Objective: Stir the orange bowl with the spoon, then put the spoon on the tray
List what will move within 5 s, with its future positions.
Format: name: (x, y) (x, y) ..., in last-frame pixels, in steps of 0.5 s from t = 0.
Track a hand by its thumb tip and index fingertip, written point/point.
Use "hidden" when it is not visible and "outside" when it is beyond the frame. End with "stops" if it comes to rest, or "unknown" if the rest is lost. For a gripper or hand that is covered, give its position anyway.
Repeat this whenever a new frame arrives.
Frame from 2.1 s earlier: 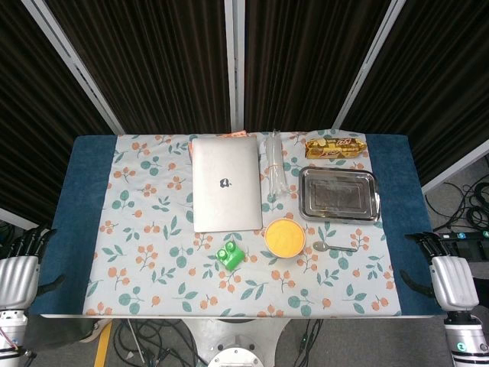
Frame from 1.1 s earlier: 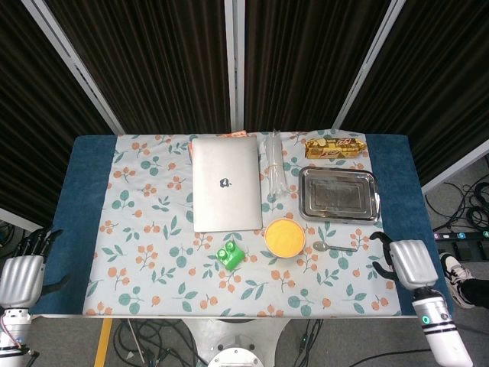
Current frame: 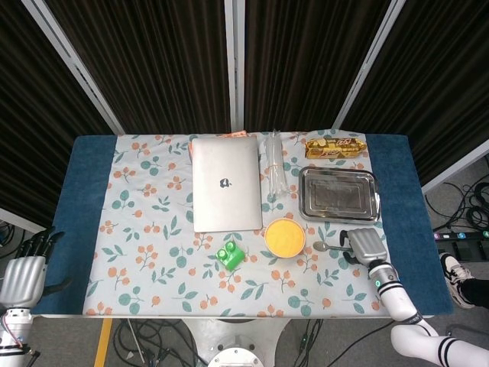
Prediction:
metal spoon: (334, 248) (335, 252) (338, 245) (309, 225) (292, 228) (290, 230) (290, 232) (289, 232) (289, 230) (288, 226) (288, 221)
right robot hand: (344, 252)/(342, 245) (343, 252)/(341, 247) (348, 243)/(345, 239) (313, 224)/(307, 219) (296, 225)/(291, 220) (295, 227)/(291, 221) (294, 229)/(289, 224) (292, 230)/(288, 225) (292, 229)/(287, 223) (292, 223)/(288, 218) (293, 218)/(289, 214)

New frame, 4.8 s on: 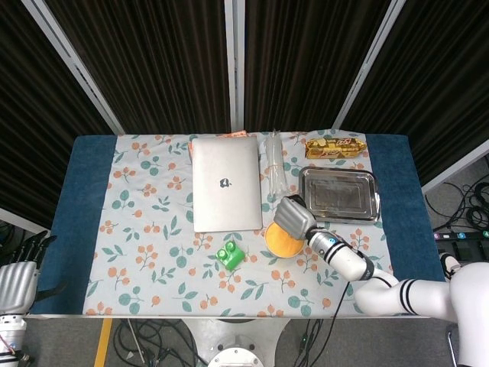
right robot hand: (293, 218)/(289, 213) (293, 219)/(288, 214) (292, 224)/(287, 220) (296, 215)/(291, 210) (291, 226)/(284, 221) (290, 226)/(282, 221) (290, 224)/(283, 220) (288, 224)/(282, 220) (290, 228)/(283, 225) (290, 220)/(283, 217) (292, 217)/(286, 215)

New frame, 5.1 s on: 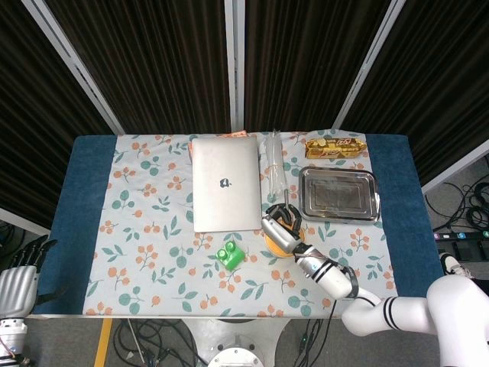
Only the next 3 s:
metal spoon: (287, 213) (289, 215) (283, 216) (307, 203) (337, 194) (335, 196) (338, 200)
right robot hand: (293, 216)/(287, 215) (294, 216)/(289, 214) (288, 216)/(282, 215) (315, 200)/(310, 194) (348, 189)/(343, 184) (346, 192)/(340, 190) (353, 195)/(347, 191)

